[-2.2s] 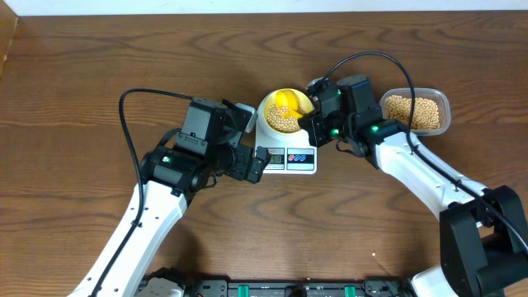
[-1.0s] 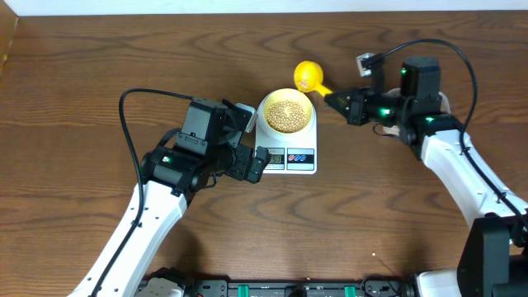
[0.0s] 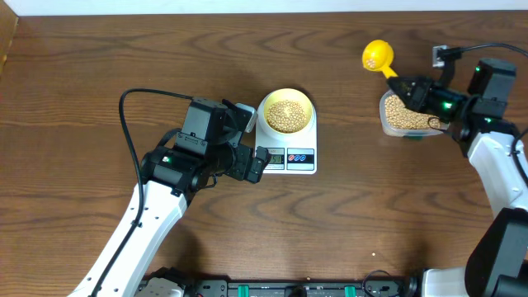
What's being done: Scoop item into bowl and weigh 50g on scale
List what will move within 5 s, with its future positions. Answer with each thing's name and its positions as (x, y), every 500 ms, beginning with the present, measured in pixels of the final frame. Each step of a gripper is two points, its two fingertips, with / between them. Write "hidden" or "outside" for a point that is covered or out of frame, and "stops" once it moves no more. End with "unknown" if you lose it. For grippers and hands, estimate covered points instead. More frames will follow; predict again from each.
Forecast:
yellow measuring scoop: (382, 63) (406, 63) (432, 70) (446, 82) (438, 97) (427, 103) (404, 77) (382, 52) (344, 49) (302, 77) (294, 93)
robot's right gripper: (390, 81)/(390, 81) (415, 81)/(415, 81) (436, 81)/(436, 81) (452, 107)/(452, 107) (448, 119)/(448, 119) (433, 123)/(433, 123) (426, 117)/(426, 117) (392, 79)/(392, 79) (351, 68)/(351, 68) (311, 103)/(311, 103) (307, 110)/(307, 110)

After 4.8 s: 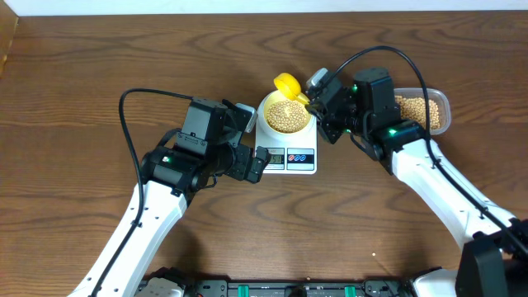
yellow measuring scoop: (293, 91) (295, 96) (294, 101) (291, 106) (289, 109) (286, 109) (288, 108) (292, 107) (295, 106) (309, 89) (346, 65)
robot's right gripper: (307, 107)/(307, 107) (308, 111)/(308, 111) (300, 121)/(300, 121) (306, 122)/(306, 122) (302, 126)/(302, 126) (300, 126)/(300, 126) (298, 128)/(298, 128) (298, 126)/(298, 126) (306, 120)/(306, 120) (318, 106)/(318, 106) (350, 83)/(350, 83)

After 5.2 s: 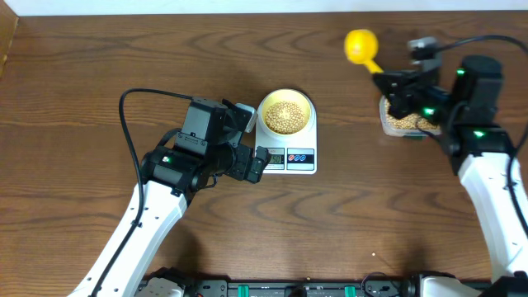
yellow measuring scoop: (366, 54) (421, 76) (447, 98) (446, 112) (442, 116) (438, 117) (442, 115) (446, 112) (436, 109) (439, 108) (429, 116)
robot's right gripper: (380, 77)/(380, 77) (436, 92)/(436, 92) (450, 116)/(450, 116) (447, 127)/(447, 127) (444, 132)/(444, 132) (441, 131)/(441, 131) (443, 132)/(443, 132) (449, 127)/(449, 127) (441, 123)/(441, 123) (440, 121)/(440, 121) (428, 124)/(428, 124)

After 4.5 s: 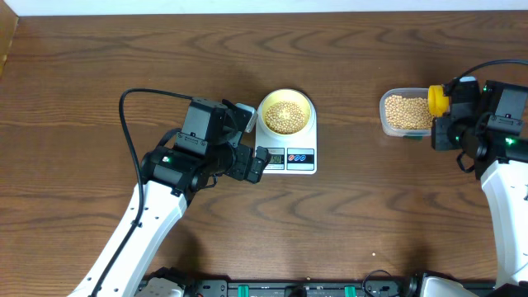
yellow measuring scoop: (439, 108) (429, 116) (418, 125) (425, 121) stops
robot's right gripper: (440, 121)/(440, 121) (428, 124)/(428, 124) (413, 118)/(439, 130) (414, 108)/(450, 123) (424, 140)/(468, 154) (425, 178)/(471, 193) (417, 198)/(462, 215) (421, 188)/(468, 200) (404, 180)/(456, 174) (398, 177)/(448, 170) (385, 171)/(432, 162)

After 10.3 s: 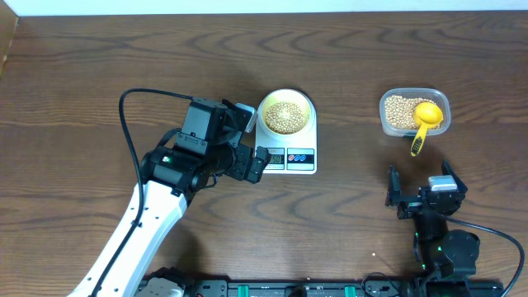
robot's left gripper: (233, 142)/(269, 158) (233, 142)/(269, 158) (233, 142)/(269, 158) (227, 133)/(264, 148) (193, 123)/(237, 139) (167, 127)/(213, 136) (156, 128)/(203, 131) (150, 137)/(197, 139) (140, 148)/(186, 147) (137, 154)/(184, 152) (136, 164)/(177, 156)

